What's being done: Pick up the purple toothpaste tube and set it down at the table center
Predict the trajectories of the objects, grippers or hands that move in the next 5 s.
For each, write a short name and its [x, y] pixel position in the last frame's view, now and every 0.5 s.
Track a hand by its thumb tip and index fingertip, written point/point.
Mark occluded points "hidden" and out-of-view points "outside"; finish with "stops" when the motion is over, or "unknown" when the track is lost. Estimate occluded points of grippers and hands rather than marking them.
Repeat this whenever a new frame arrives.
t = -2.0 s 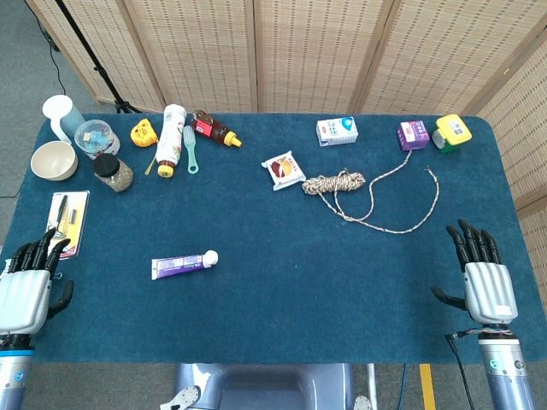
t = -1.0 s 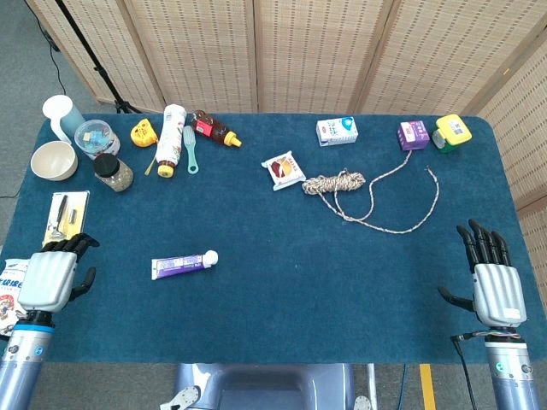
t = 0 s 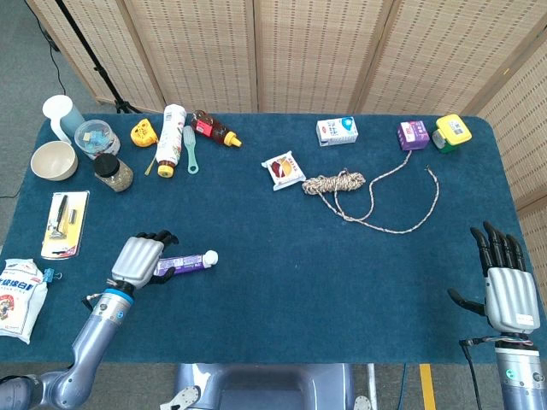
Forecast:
purple toothpaste tube: [184, 264] [184, 264] [184, 264] [184, 264] [186, 267] [190, 255] [200, 249] [218, 249] [236, 248] [255, 248] [268, 249]
left robot hand: [173, 268]/[177, 242] [191, 271]/[194, 249] [196, 270]/[198, 250] [196, 271]/[201, 252] [198, 273]/[203, 255] [200, 261]/[207, 244] [206, 255]/[217, 240] [221, 255]/[234, 241] [238, 254]/[253, 240] [256, 254]/[271, 242] [269, 255]/[284, 243]
right robot hand: [449, 290]/[472, 228] [458, 294]/[485, 231] [450, 296]/[473, 233] [452, 296]/[479, 233] [455, 296]/[485, 233] [445, 291]/[472, 228] [417, 290]/[434, 225] [382, 294]/[385, 230] [356, 296]/[348, 240] [340, 296]/[327, 245] [332, 296]/[317, 245]

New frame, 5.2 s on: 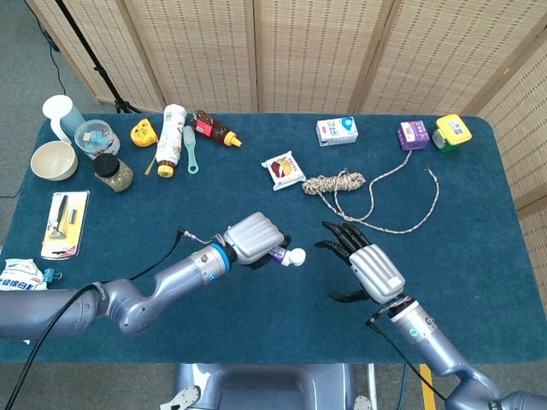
purple toothpaste tube: [272, 249] [276, 250] [277, 251] [277, 248] [276, 244] [277, 243] [268, 244] [270, 243] [273, 242] [282, 243] [296, 244]
left robot hand: [273, 255]/[288, 243] [276, 256]/[292, 244] [278, 257]/[293, 244] [277, 254]/[292, 241] [277, 251]/[292, 237] [278, 250]/[292, 236] [268, 250]/[283, 237] [270, 250]/[285, 235] [274, 248]/[289, 234] [283, 249]/[298, 234] [297, 250]/[312, 234]
right robot hand: [330, 296]/[315, 244] [324, 299]/[308, 249] [321, 301]/[305, 252] [323, 302]/[307, 255] [319, 302]/[303, 257] [316, 301]/[303, 261] [331, 295]/[320, 237] [330, 280]/[332, 218] [351, 256]/[347, 205] [362, 241]/[355, 196] [357, 234]/[351, 192]

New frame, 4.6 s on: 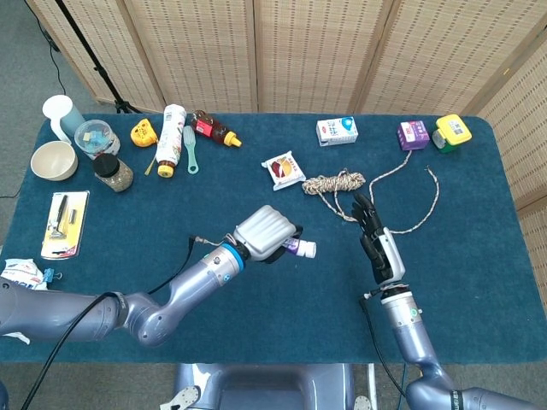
purple toothpaste tube: [285, 243] [299, 244] [312, 245] [322, 246] [328, 247] [329, 245] [321, 243] [299, 245] [280, 248] [271, 254] [274, 262]
left robot hand: [285, 249]/[300, 234] [300, 250]/[315, 233] [313, 251]/[327, 234] [323, 252]/[336, 235] [328, 253]/[342, 235] [329, 252]/[343, 234] [323, 250]/[337, 233] [303, 251]/[316, 233] [284, 254]/[297, 235] [269, 255]/[285, 231] [221, 249]/[244, 209]
right robot hand: [362, 239]/[356, 195] [355, 233]/[349, 191] [352, 229]/[346, 189] [348, 228]/[344, 187] [344, 226]/[342, 186] [343, 224]/[343, 184] [349, 222]/[349, 182] [361, 220]/[361, 179] [374, 219]/[375, 177] [384, 219]/[390, 175] [381, 230]/[402, 176]

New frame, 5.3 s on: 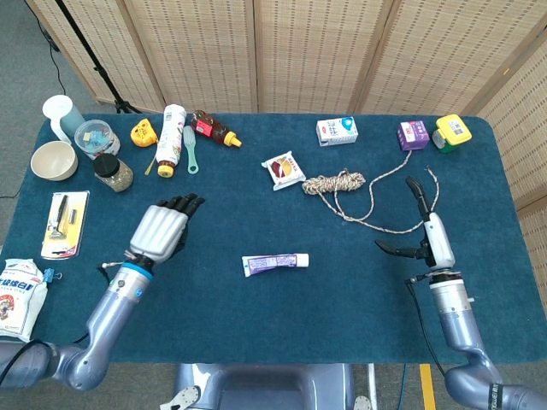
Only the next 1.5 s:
left robot hand: [183, 245]/[204, 200] [96, 244]/[110, 225] [61, 271]/[76, 251] [58, 276]/[74, 257]
right robot hand: [375, 241]/[408, 179] [398, 259]/[410, 204] [423, 278]/[433, 223] [430, 290]/[441, 232]

